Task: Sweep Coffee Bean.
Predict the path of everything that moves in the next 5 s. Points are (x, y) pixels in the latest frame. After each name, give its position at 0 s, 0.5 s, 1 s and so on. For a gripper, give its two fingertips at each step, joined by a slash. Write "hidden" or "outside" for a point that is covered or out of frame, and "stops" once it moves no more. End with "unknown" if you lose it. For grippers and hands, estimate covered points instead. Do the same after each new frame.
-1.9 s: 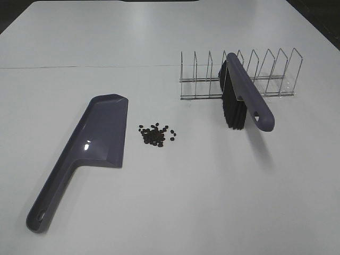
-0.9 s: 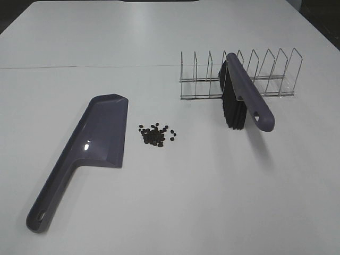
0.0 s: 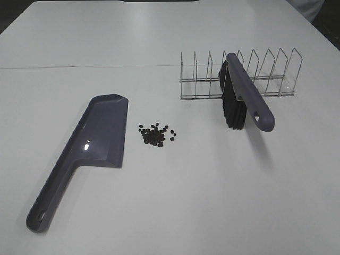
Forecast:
left gripper: outside outside outside outside outside outside (14, 178)/(0, 167) (58, 178)/(2, 166) (75, 177)/(29, 171) (77, 184)/(40, 178) (73, 183)/(48, 179)

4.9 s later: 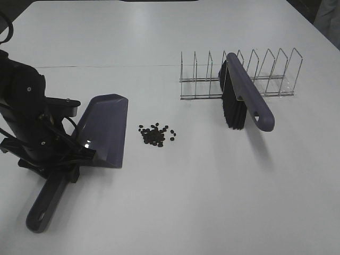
hand brush with black bristles: (242, 95) (242, 95) (242, 95) (242, 95) (242, 95) (242, 95) (242, 95) (242, 95) (244, 95) (247, 95) (250, 96)
right gripper: outside outside outside outside outside (270, 46)/(326, 55) (232, 63)/(279, 70) (216, 84)/(259, 86) (222, 94)/(254, 93) (232, 96)/(250, 94) (234, 97)/(253, 95)

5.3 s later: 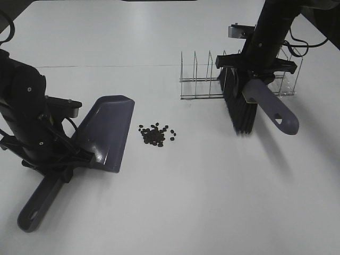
hand brush with black bristles: (252, 97) (264, 99) (245, 112) (216, 131) (185, 145) (131, 146) (135, 132) (139, 119) (156, 101) (204, 101) (214, 109)
dark coffee beans: (155, 135) (155, 135) (155, 135) (155, 135) (155, 135) hidden hidden hidden (94, 134) stops
right gripper: (236, 98)/(255, 96) (243, 98)/(265, 95) (224, 111)/(244, 106) (197, 129)/(214, 125) (166, 136)/(184, 135) (118, 130)/(137, 133) (121, 120)/(142, 123) (125, 111)/(146, 112) (140, 97)/(162, 97) (181, 98)/(205, 95) (191, 106)/(214, 102)

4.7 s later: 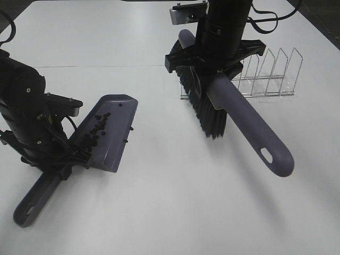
hand brush with black bristles: (226, 101) (204, 115) (183, 129) (159, 127) (133, 114) (142, 93) (165, 79) (186, 87) (235, 107) (282, 122) (280, 121)
right gripper: (200, 99)/(225, 95) (183, 112)/(205, 109) (165, 125)/(185, 124) (143, 122)/(162, 122) (118, 107)/(138, 108) (127, 88)/(148, 87) (151, 76)/(171, 73) (168, 84)/(189, 80) (212, 104)/(236, 101) (261, 119)/(285, 116) (260, 119)/(283, 116)

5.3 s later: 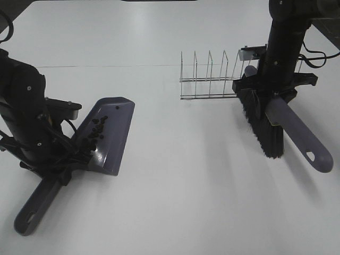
purple-grey dustpan: (83, 155) (83, 155) (83, 155) (84, 155) (87, 154) (97, 140) (98, 139) stops
hand brush with black bristles: (277, 121) (266, 104) (257, 90) (264, 94) stops
dark coffee beans: (92, 138) (92, 138) (92, 138) (92, 138) (92, 137) (100, 126) stops
left gripper: (65, 185)/(45, 181) (65, 185)/(45, 181) (65, 185)/(45, 181) (66, 185)/(45, 181) (70, 184)/(49, 180) (81, 167)/(60, 163) (67, 147)/(36, 144) (54, 128)/(14, 126) outside outside outside
right gripper: (259, 118)/(280, 115) (250, 103)/(269, 102) (243, 91)/(261, 90) (236, 85)/(269, 86) (234, 61)/(267, 65) (235, 56)/(268, 61) (241, 40)/(275, 46) (248, 28)/(285, 34) (278, 63)/(324, 68) (325, 122)/(339, 129) outside

